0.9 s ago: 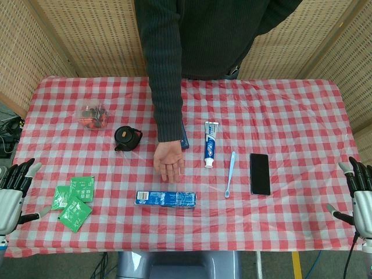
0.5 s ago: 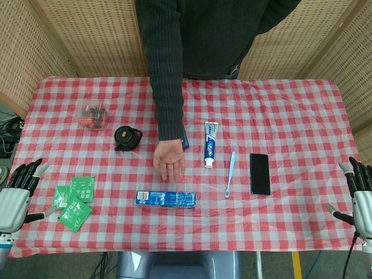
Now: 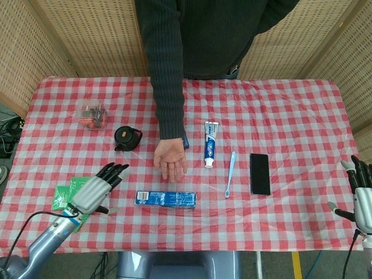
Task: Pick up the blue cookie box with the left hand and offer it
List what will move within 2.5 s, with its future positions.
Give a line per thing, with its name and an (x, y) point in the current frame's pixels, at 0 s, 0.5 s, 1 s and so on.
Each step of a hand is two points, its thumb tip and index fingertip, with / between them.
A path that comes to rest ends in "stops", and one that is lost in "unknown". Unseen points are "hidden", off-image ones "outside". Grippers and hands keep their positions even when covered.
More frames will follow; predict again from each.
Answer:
blue cookie box: (166, 199) (166, 199) (161, 198) (147, 197) (141, 188) (155, 170)
left robot hand: (117, 210)/(128, 170) (150, 211)/(168, 176) (162, 209)/(178, 183) (151, 208)/(164, 188) (143, 199)/(156, 178) (159, 181)/(171, 159)

